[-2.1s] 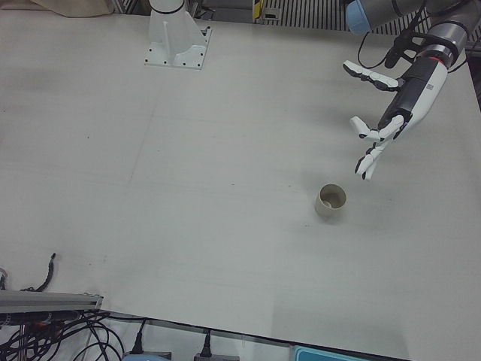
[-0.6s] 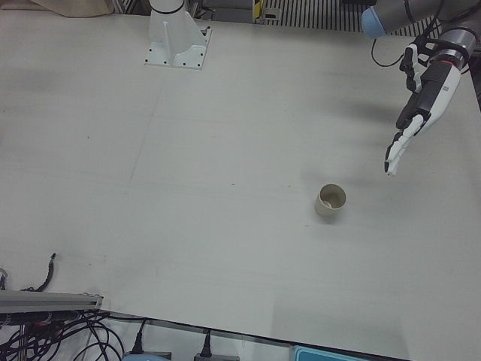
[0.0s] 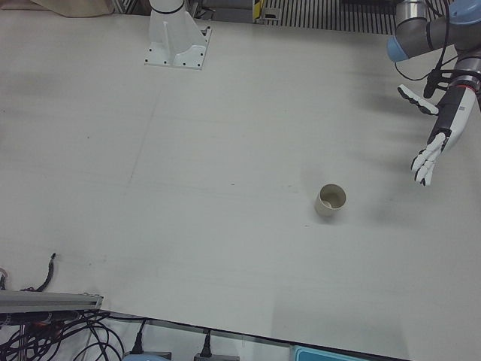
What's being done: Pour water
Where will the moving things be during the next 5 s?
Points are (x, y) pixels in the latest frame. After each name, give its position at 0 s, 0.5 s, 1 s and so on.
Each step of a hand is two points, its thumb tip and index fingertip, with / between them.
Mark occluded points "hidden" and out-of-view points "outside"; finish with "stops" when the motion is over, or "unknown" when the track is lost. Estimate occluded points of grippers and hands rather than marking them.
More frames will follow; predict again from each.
beige cup: (330, 200) (330, 200) (330, 200) (330, 200) (330, 201) (329, 204) (326, 204) (313, 198) (299, 192) stops
white and black robot hand: (399, 87)/(413, 168) (382, 116)/(395, 193) (364, 144)/(377, 218) (346, 157)/(356, 226) (333, 168)/(339, 227) (323, 179)/(326, 225) (312, 188)/(313, 221) (298, 186)/(300, 212) (284, 184)/(287, 203) (283, 183)/(284, 202) (283, 183)/(283, 202)

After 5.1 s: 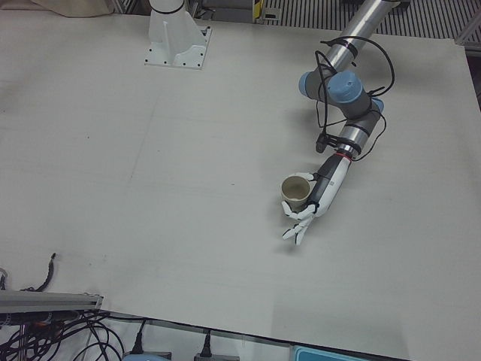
beige cup: (295, 193) (298, 192) (301, 192) (302, 191) (303, 189) (290, 184) (204, 165) (118, 146) (96, 141) (86, 138) (82, 137)
white and black robot hand: (283, 183)/(283, 202) (285, 183)/(286, 203) (287, 184)/(290, 203) (288, 183)/(291, 202) (287, 182)/(291, 200) (275, 177)/(277, 195) (194, 157)/(190, 175) (112, 136)/(103, 156) (92, 130)/(80, 150) (82, 127)/(69, 147) (78, 125)/(64, 146)

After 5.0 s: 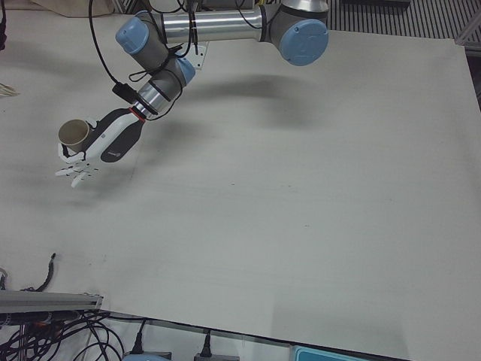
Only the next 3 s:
beige cup: (77, 136) (140, 153) (204, 170) (258, 183) (280, 187) (299, 196) (305, 199)
white and black robot hand: (73, 124)/(59, 144) (134, 141)/(124, 162) (196, 157)/(190, 179) (248, 171)/(245, 193) (268, 176)/(268, 197) (285, 185)/(287, 205) (289, 187)/(293, 209)

